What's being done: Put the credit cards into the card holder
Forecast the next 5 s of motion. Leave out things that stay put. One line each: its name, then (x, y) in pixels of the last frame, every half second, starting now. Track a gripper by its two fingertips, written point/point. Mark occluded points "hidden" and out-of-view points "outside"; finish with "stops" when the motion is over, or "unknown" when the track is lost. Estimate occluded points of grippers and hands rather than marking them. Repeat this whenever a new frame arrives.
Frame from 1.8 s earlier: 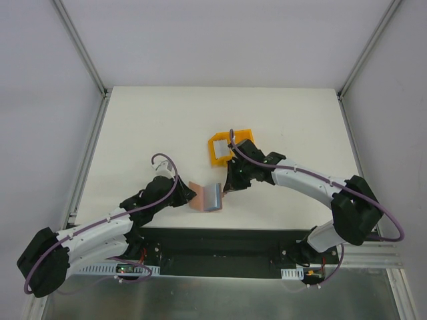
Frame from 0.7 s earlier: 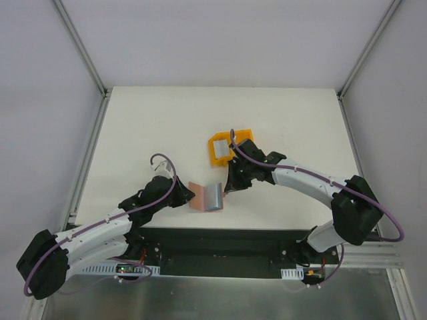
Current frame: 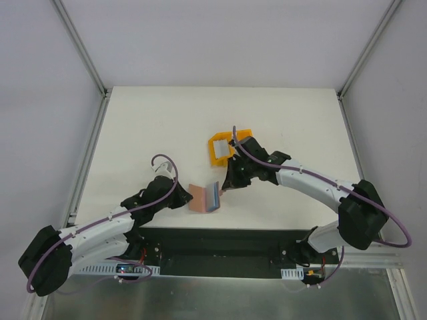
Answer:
brown card holder with blue sleeves: (204, 198) (200, 199) (212, 203) (214, 202) (213, 202) (213, 203) (212, 203) (210, 205) (209, 206) (209, 204) (211, 202)
robot's left gripper: (192, 196)/(192, 196) (193, 197)/(193, 197) (196, 198)/(196, 198) (197, 197)/(197, 197) (198, 197)/(198, 197) (198, 196)/(198, 196) (198, 196)/(198, 196) (194, 200)/(194, 200) (191, 204)/(191, 204) (190, 204)/(191, 204) (194, 198)/(194, 198)
robot's right gripper: (224, 188)/(224, 188) (220, 188)/(220, 188) (243, 204)/(243, 204) (245, 203)/(245, 203) (241, 200)/(246, 200) (219, 185)/(224, 184) (213, 197)/(214, 197) (225, 205)/(227, 205) (227, 205)/(227, 205) (223, 201)/(223, 201) (217, 165)/(230, 164)

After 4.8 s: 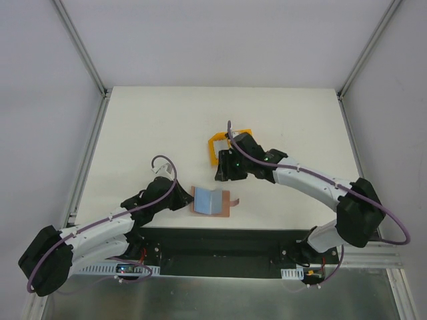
yellow plastic bin: (232, 147) (232, 147) (232, 147) (232, 148) (231, 148) (228, 149) (223, 149) stops
stack of grey cards: (222, 149) (222, 149) (222, 149) (221, 149) (220, 149) (217, 150) (212, 151) stops
silver credit card: (228, 147) (228, 147) (228, 147) (228, 148) (226, 148) (224, 148) (225, 147) (227, 144) (212, 175) (206, 195) (215, 199)
robot's right gripper: (216, 178)/(226, 177) (220, 141)/(236, 142) (218, 143)/(234, 145) (216, 147)/(232, 149) (220, 148)/(228, 149) (222, 147)/(225, 148) (227, 147)/(227, 147) (231, 136)/(231, 136) (213, 182)/(213, 182) (205, 192)/(205, 192) (218, 198)/(218, 198)

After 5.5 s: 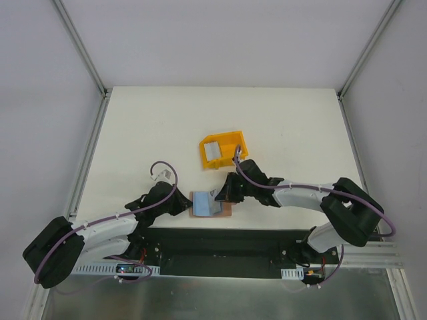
silver credit card: (215, 202) (217, 202) (218, 202) (216, 202) (211, 203) (207, 203) (206, 203) (200, 204) stops
robot's right gripper: (216, 199)/(216, 199) (218, 200)/(218, 200) (216, 200)/(216, 200) (216, 200)/(216, 200) (211, 202)/(211, 202) (211, 200)/(217, 201) (207, 202)/(212, 203) (205, 203)/(206, 204) (204, 203)/(208, 204) (204, 205)/(208, 205) (221, 203)/(225, 203)

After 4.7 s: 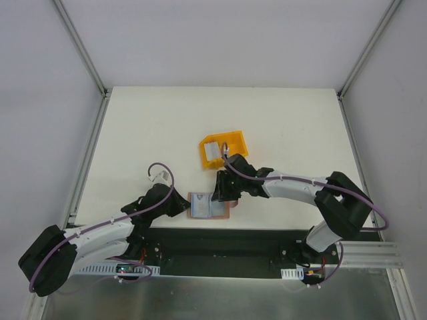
robot's right gripper: (213, 199)/(218, 200) (219, 202)/(223, 201) (218, 209)/(218, 209) (218, 206)/(221, 206) (200, 203)/(208, 202) (199, 205)/(208, 204) (196, 204)/(207, 202) (200, 206)/(211, 203) (203, 203)/(215, 200) (208, 203)/(221, 199) (205, 203)/(217, 199)

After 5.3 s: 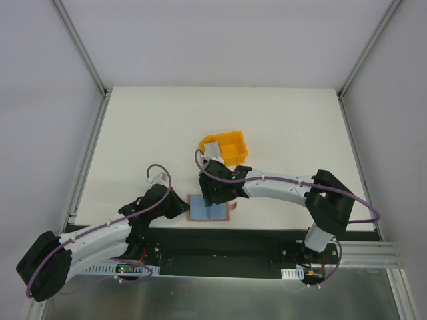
robot's right gripper: (207, 203)/(220, 199) (213, 206)/(223, 204) (211, 202)/(222, 198) (214, 206)/(226, 202) (214, 207)/(225, 204) (213, 206)/(225, 203) (212, 206)/(224, 204) (212, 206)/(223, 204) (202, 208)/(213, 206) (207, 200)/(219, 198) (212, 203)/(224, 201)

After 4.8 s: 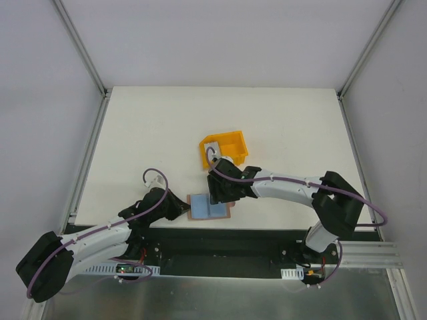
robot's right gripper: (212, 202)/(224, 200) (211, 206)/(223, 205) (201, 208)/(212, 206) (187, 205)/(197, 203) (191, 182)/(203, 179) (211, 142)/(226, 142) (209, 149)/(224, 150) (208, 151)/(222, 152) (212, 152)/(219, 152) (215, 152)/(217, 152) (216, 152)/(216, 152)

